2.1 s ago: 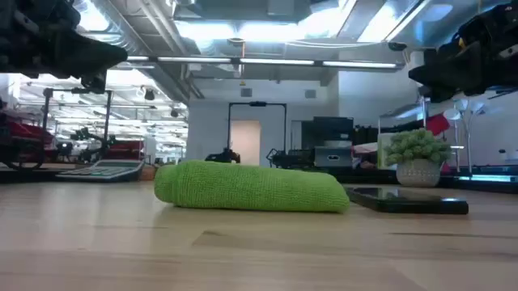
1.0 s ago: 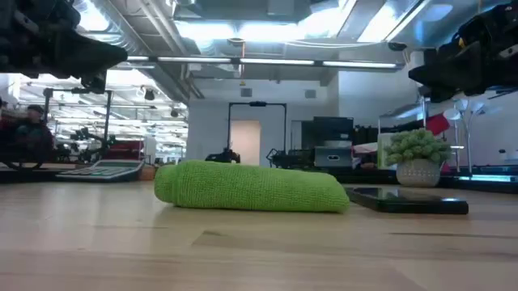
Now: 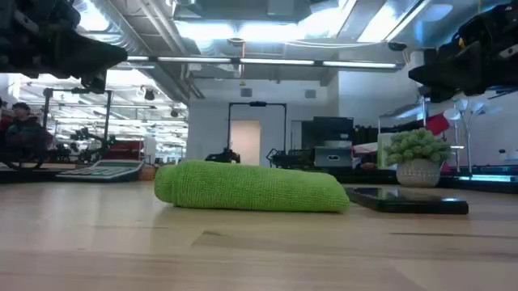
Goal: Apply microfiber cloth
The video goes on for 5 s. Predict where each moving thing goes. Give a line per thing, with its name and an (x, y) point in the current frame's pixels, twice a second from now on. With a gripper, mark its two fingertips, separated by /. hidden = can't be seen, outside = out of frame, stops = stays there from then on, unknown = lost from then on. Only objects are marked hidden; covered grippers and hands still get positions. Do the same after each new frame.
left gripper: (127, 56)/(125, 52) (127, 56)/(125, 52) (127, 56)/(125, 52) (127, 56)/(125, 52) (127, 56)/(125, 52) (129, 55)/(126, 51) (142, 62)/(140, 57) (187, 74)/(185, 70) (244, 95)/(241, 91) (280, 122)/(276, 118) (303, 149)/(300, 146)
right gripper: (409, 75)/(411, 72) (409, 75)/(411, 72) (409, 75)/(411, 72) (409, 75)/(411, 72) (407, 70)/(410, 65) (401, 72)/(404, 67) (397, 81)/(399, 76) (396, 83)/(397, 78) (393, 79)/(395, 65) (401, 102)/(396, 81) (417, 144)/(400, 120)

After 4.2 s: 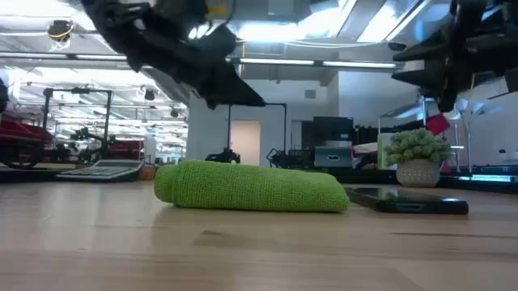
green microfiber cloth: (252, 187) (254, 186) (256, 185) (261, 184) (271, 184) (277, 184) stops
black smartphone: (406, 200) (406, 200) (406, 200) (407, 200) (410, 200) (416, 193) (415, 180) (412, 175) (403, 161) (386, 108) (365, 35)
left gripper: (265, 105)/(262, 102) (289, 133)/(286, 129) (313, 161)/(310, 157) (334, 183)/(331, 179) (343, 186)/(339, 182) (348, 186)/(345, 182) (354, 186)/(351, 182) (352, 186)/(349, 182) (335, 165)/(332, 161) (316, 109)/(314, 104) (316, 43)/(315, 37)
right gripper: (392, 77)/(393, 58) (407, 119)/(398, 97) (423, 161)/(402, 135) (434, 195)/(403, 166) (427, 192)/(394, 165) (420, 193)/(376, 165) (416, 191)/(360, 164) (410, 183)/(365, 168) (384, 165)/(362, 157) (367, 108)/(353, 100) (355, 31)/(344, 24)

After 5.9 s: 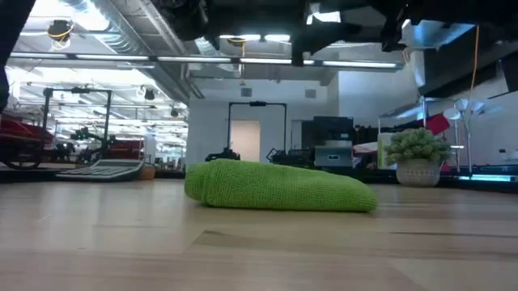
black smartphone: (366, 10) (364, 16) (362, 16) (361, 16) (361, 15) (408, 13) (444, 22) (428, 40) (393, 53) (360, 39) (320, 14)
orange Lysol spray bottle: hidden hidden hidden hidden hidden hidden (512, 121) (503, 116) (489, 109) (476, 107) (475, 107)
left gripper: (361, 29)/(344, 24) (380, 28)/(363, 34) (378, 28)/(365, 31) (376, 27)/(367, 29) (376, 26)/(371, 26) (423, 26)/(417, 26) (462, 39)/(454, 39) (444, 63)/(436, 63) (404, 81)/(398, 79) (366, 64)/(361, 63) (325, 37)/(321, 36)

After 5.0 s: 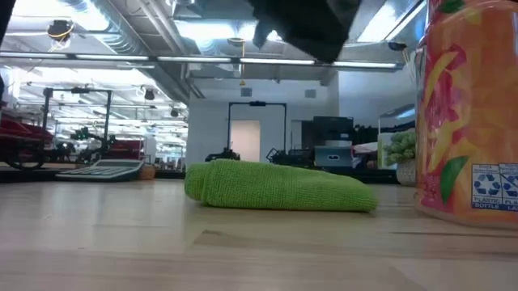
black smartphone: (320, 14) (310, 8) (310, 9) (311, 9) (311, 9) (316, 11) (324, 14) (333, 16) (337, 15) (339, 13) (345, 16)
orange Lysol spray bottle: (475, 107) (475, 107) (475, 107) (475, 107) (475, 107) (474, 107) (472, 107) (469, 107) (465, 107) (460, 107) (458, 107)
left gripper: (325, 37)/(321, 36) (317, 30)/(313, 28) (318, 31)/(314, 29) (318, 31)/(314, 29) (318, 31)/(314, 30) (323, 33)/(319, 31) (332, 35)/(328, 33) (341, 37)/(337, 36) (346, 36)/(342, 34) (349, 33)/(345, 31) (357, 37)/(352, 35)

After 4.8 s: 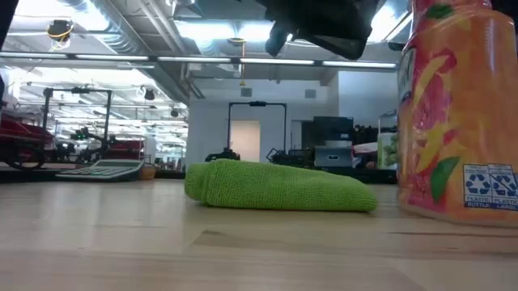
black smartphone: (339, 12) (354, 23) (355, 20) (360, 15) (364, 11) (354, 12) (344, 10) (332, 10) (305, 5) (268, 13) (216, 41)
orange Lysol spray bottle: (460, 107) (456, 107) (452, 107) (448, 107) (449, 106) (470, 94) (479, 93) (472, 106) stops
left gripper: (350, 32)/(346, 30) (367, 44)/(363, 43) (369, 42)/(364, 40) (374, 34)/(369, 33) (378, 27)/(373, 25) (367, 29)/(362, 28) (355, 28)/(351, 27) (342, 27)/(337, 26) (311, 23)/(306, 21) (273, 35)/(267, 32) (224, 71)/(216, 65)

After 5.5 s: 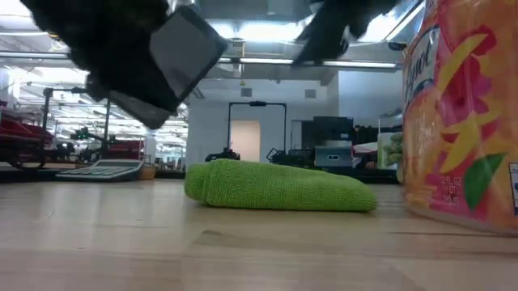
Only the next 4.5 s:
green microfiber cloth: (279, 186) (279, 186) (297, 186) (299, 157) (283, 110) (287, 120) (287, 122) (287, 127) (290, 132) (292, 138)
black smartphone: (164, 68) (158, 79) (160, 96) (180, 117) (207, 139) (212, 156) (211, 180) (208, 188) (230, 196) (251, 204)
orange Lysol spray bottle: (474, 108) (474, 108) (477, 108) (483, 108) (490, 108) stops
left gripper: (175, 107)/(165, 98) (167, 117)/(159, 108) (172, 132)/(164, 124) (193, 152)/(186, 144) (222, 175)/(215, 166) (218, 186)/(215, 173) (191, 185)/(197, 167) (164, 164)/(173, 147) (179, 165)/(189, 146) (194, 167)/(204, 145)
right gripper: (294, 64)/(297, 40) (297, 141)/(287, 132) (313, 177)/(302, 171) (313, 147)/(310, 138) (297, 89)/(303, 80) (302, 104)/(306, 95) (301, 108)/(306, 98) (302, 112)/(306, 102) (305, 118)/(309, 108) (308, 123)/(312, 114)

